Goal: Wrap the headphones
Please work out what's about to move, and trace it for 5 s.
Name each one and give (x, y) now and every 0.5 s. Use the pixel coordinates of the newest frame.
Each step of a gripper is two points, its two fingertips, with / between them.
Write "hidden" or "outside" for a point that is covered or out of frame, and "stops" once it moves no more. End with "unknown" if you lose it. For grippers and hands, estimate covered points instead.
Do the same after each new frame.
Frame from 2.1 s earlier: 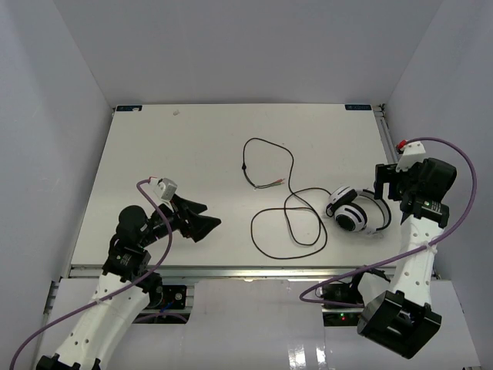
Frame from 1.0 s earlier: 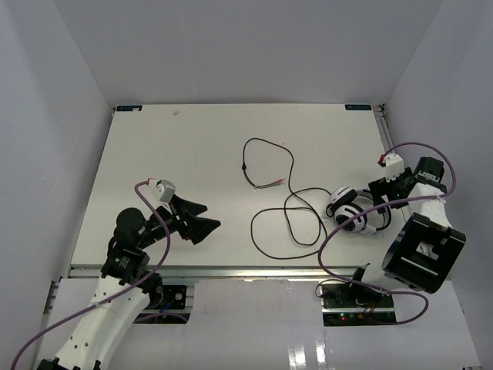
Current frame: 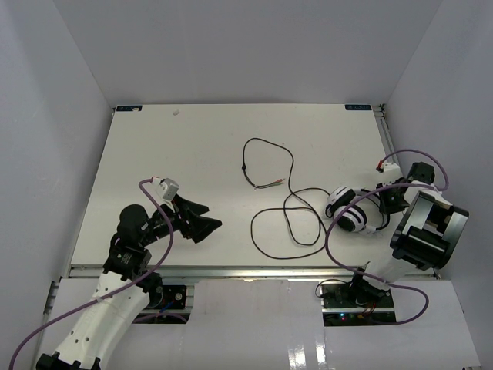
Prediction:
white and black headphones: (356, 210) (323, 197) (276, 137) (273, 122) (284, 118) (301, 144) (304, 190) (297, 179) (288, 150) (289, 132) (296, 111)
black headphone cable: (287, 204) (284, 206) (280, 205) (278, 203) (278, 200) (277, 201) (270, 201) (262, 194) (265, 192) (270, 187) (275, 180)
robot's left gripper: (209, 208)/(221, 221) (210, 207)/(222, 217) (214, 187)/(227, 206) (247, 180)/(262, 198) (258, 185)/(269, 197) (265, 203)/(265, 203) (242, 156)/(242, 156) (259, 183)/(259, 183) (296, 161)/(296, 161) (298, 180)/(298, 180) (293, 194)/(301, 199)
robot's right gripper: (381, 210)/(384, 210) (343, 182)/(343, 181) (302, 112)/(303, 112) (302, 106)/(303, 106) (315, 102)/(316, 101) (324, 105)/(325, 105) (304, 187)/(304, 185) (334, 146)/(336, 146) (323, 136)/(324, 136) (325, 132)/(327, 132) (327, 120)/(328, 121)

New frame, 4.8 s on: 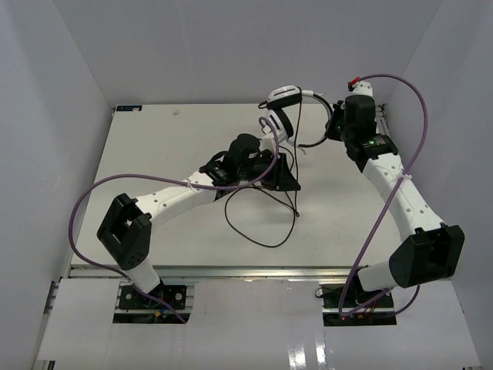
white and black headphones: (294, 116) (299, 105) (299, 103) (300, 106) (303, 108) (303, 114) (300, 140) (300, 193) (301, 203) (301, 183) (293, 162)
black headphone cable: (272, 183) (279, 176) (281, 174) (280, 175) (277, 176) (274, 177) (270, 182) (260, 194) (255, 198) (258, 196) (267, 195)
robot's left gripper: (296, 186)/(300, 187) (275, 201)/(287, 211) (303, 180)/(316, 198) (326, 175)/(337, 190) (316, 201)/(316, 201) (312, 211)/(312, 211) (290, 197)/(290, 197) (272, 195)/(272, 195) (274, 199)/(274, 199) (276, 191)/(275, 191) (294, 196)/(294, 196)
robot's right gripper: (328, 125)/(329, 125) (328, 118)/(329, 118) (332, 112)/(334, 112) (332, 114)/(333, 115) (337, 116)/(338, 117) (341, 116)/(342, 117) (323, 122)/(324, 122) (322, 162)/(322, 161) (321, 169)/(321, 168) (333, 153)/(334, 152) (323, 152)/(324, 152)

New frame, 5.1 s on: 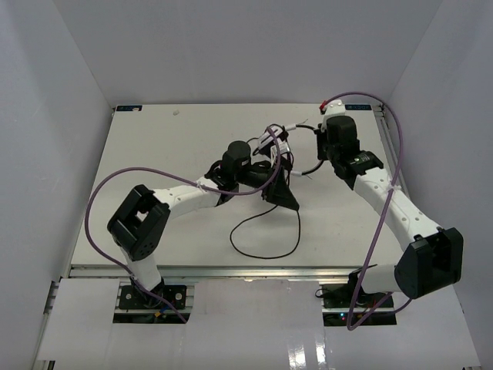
white and black headphones: (287, 150) (303, 108) (328, 95) (332, 93) (333, 91) (331, 96) (333, 102) (341, 107) (342, 111) (343, 116) (345, 116)
black headphone cable: (272, 192) (288, 173) (302, 163) (307, 163) (309, 162) (308, 163) (305, 165) (301, 166) (298, 167) (297, 169) (296, 173)
robot's left gripper: (299, 206)/(299, 207) (290, 214)/(293, 221) (271, 204)/(273, 206) (270, 205)/(276, 216) (292, 209)/(298, 223) (300, 216)/(300, 216) (293, 218)/(293, 218) (272, 219)/(272, 219) (267, 217)/(267, 217) (274, 227)/(274, 227) (278, 241)/(278, 241)
robot's right gripper: (322, 144)/(323, 144) (332, 122)/(333, 122) (351, 114)/(352, 114) (357, 111)/(357, 112) (357, 107)/(358, 107) (356, 109)/(357, 110) (361, 115)/(362, 116) (369, 117)/(370, 117) (371, 120)/(372, 120) (372, 127)/(373, 128) (374, 130)/(375, 130)

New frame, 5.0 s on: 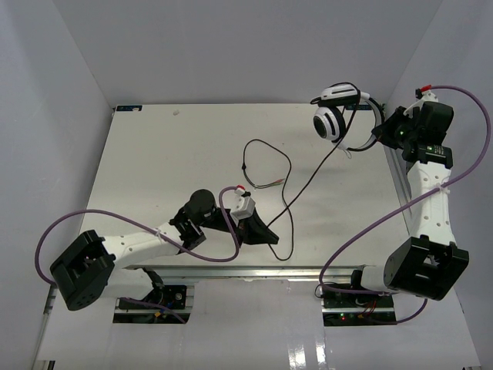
white and black headphones: (345, 116) (333, 121) (325, 150) (306, 194) (296, 190) (287, 182) (279, 156) (279, 132) (283, 125) (288, 123) (306, 142)
black headphone cable: (296, 173) (294, 174) (283, 180) (275, 185) (275, 182) (275, 179) (275, 166) (275, 154) (279, 147) (283, 143) (290, 156)
robot's left gripper: (278, 241)/(278, 241) (265, 230)/(265, 230) (252, 201)/(252, 201) (252, 177)/(252, 177) (254, 184)/(254, 184) (274, 179)/(274, 179) (295, 189)/(297, 191) (284, 203)/(289, 210) (285, 195)/(292, 204) (290, 184)/(296, 189) (278, 186)/(278, 186)
robot's right gripper: (374, 130)/(375, 131) (359, 126)/(360, 126) (357, 134)/(358, 133) (334, 161)/(335, 160) (320, 163)/(321, 162) (313, 155)/(314, 154) (313, 144)/(315, 144) (314, 129)/(315, 128) (314, 126)/(316, 126) (315, 126)/(316, 126) (332, 124)/(333, 124)

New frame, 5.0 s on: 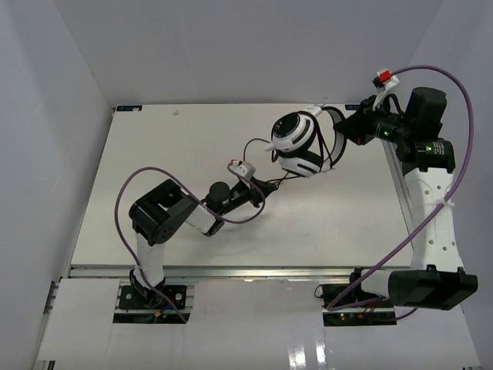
white and black headphones: (306, 142) (302, 199) (300, 185) (289, 170) (284, 148) (282, 122) (291, 115) (293, 113) (294, 114) (297, 128) (300, 147)
black headphone cable: (290, 156) (283, 181) (277, 177) (272, 168) (276, 160) (290, 146) (300, 140) (302, 138) (304, 138) (298, 147) (287, 161)
robot's left gripper: (276, 185)/(276, 185) (269, 158)/(269, 158) (263, 182)/(263, 182) (280, 171)/(280, 171) (296, 175)/(304, 178) (300, 204)/(307, 214) (306, 203)/(307, 204) (304, 191)/(316, 211) (316, 198)/(318, 200) (304, 204)/(304, 204) (265, 185)/(265, 185)
robot's right gripper: (333, 125)/(334, 124) (324, 165)/(324, 164) (325, 150)/(326, 149) (319, 142)/(320, 141) (315, 130)/(316, 130) (315, 119)/(316, 119) (324, 118)/(325, 118) (322, 116)/(323, 116) (322, 115)/(323, 115) (324, 115)/(325, 115) (328, 119)/(329, 118)

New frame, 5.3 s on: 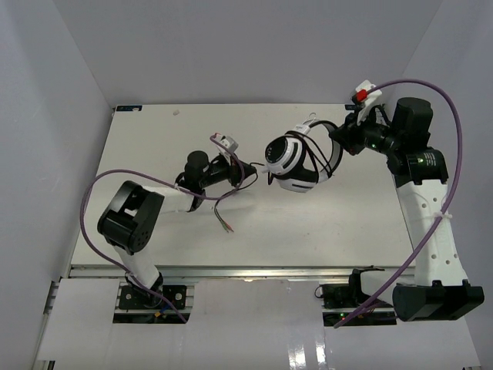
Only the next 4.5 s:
white and black headphones: (301, 157) (299, 175) (292, 167) (289, 144) (291, 122) (293, 113) (291, 116) (289, 122) (286, 142) (279, 190)
black headphone cable: (282, 168) (276, 175) (278, 173) (285, 153) (292, 132) (298, 125) (301, 130) (297, 134) (289, 150) (271, 189)
robot's left gripper: (256, 169)/(256, 169) (254, 149)/(254, 149) (271, 169)/(271, 169) (297, 147)/(302, 147) (287, 184)/(297, 195) (272, 191)/(286, 210) (287, 176)/(302, 196) (292, 172)/(297, 177) (275, 191)/(275, 191) (262, 188)/(262, 188)
robot's right gripper: (330, 133)/(331, 132) (323, 159)/(323, 158) (323, 143)/(324, 143) (314, 133)/(315, 133) (330, 119)/(331, 119) (326, 111)/(327, 111) (321, 113)/(322, 113) (318, 120)/(319, 120) (313, 128)/(314, 127) (304, 163)/(305, 161)

